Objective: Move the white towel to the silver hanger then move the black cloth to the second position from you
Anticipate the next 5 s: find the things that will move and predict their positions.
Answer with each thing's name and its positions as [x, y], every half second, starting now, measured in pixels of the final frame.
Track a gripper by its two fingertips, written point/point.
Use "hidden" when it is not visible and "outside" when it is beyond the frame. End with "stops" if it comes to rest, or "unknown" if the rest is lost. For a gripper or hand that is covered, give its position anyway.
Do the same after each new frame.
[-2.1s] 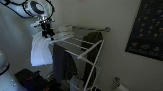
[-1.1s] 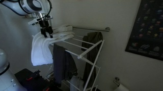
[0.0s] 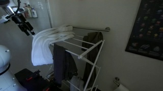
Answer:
white towel: [47, 44] [47, 44] [49, 44] [50, 43] [49, 43] [47, 42] [49, 34] [58, 26] [69, 20] [75, 17] [79, 17]
gripper: [34, 34]/[29, 35] [35, 36]/[30, 37] [40, 39]/[36, 40] [43, 42]/[41, 42] [41, 43]/[41, 43] [40, 38]/[40, 38] [43, 22]/[43, 22] [54, 11]/[54, 11] [64, 3]/[64, 3] outside outside

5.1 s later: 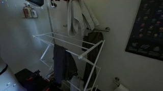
white towel: [80, 17] [80, 21] [79, 24] [75, 22] [73, 24] [73, 26] [74, 26] [73, 26] [73, 29] [72, 34] [71, 38]
gripper: [74, 1]/[74, 1] [74, 9]/[74, 9] [73, 14]/[73, 14] [70, 13]/[70, 13] [68, 16]/[68, 16] [69, 19]/[69, 19] [70, 19]/[70, 19] [71, 18]/[68, 20] [70, 15]/[65, 18] [62, 9]/[57, 12] [56, 4]/[51, 9]

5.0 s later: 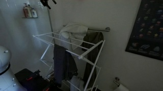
black cloth: [64, 65] [64, 65] [64, 65] [64, 65] [64, 65] [64, 65] [64, 65] [64, 65] [64, 65] [63, 63] [60, 58]
gripper: [56, 4]/[51, 9] [50, 11]/[45, 16] [48, 25]/[43, 29] [46, 38]/[43, 41] [53, 43]/[50, 44] [60, 39]/[59, 39] [63, 41]/[63, 40] [63, 46]/[63, 44] [63, 49]/[64, 47] [64, 47]/[64, 47] [62, 45]/[63, 45]

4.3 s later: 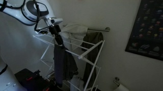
black cloth: [64, 65] [62, 60] [59, 55] [55, 45] [52, 32] [50, 22] [50, 23] [49, 27] [49, 34] [50, 40] [51, 42]
gripper: [64, 49]/[64, 48] [64, 47]/[64, 47] [59, 40]/[59, 40] [53, 25]/[53, 24] [50, 9]/[49, 9] [47, 0]/[47, 0] [48, 3]/[47, 3] [47, 8]/[46, 8] [47, 18]/[47, 18] [49, 26]/[48, 26] [50, 33]/[50, 33]

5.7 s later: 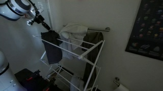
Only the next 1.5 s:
black cloth: [52, 47] [53, 56] [54, 66] [55, 74]
gripper: [52, 32]/[51, 32] [54, 35]/[52, 34] [52, 31]/[50, 30] [47, 24]/[45, 24]

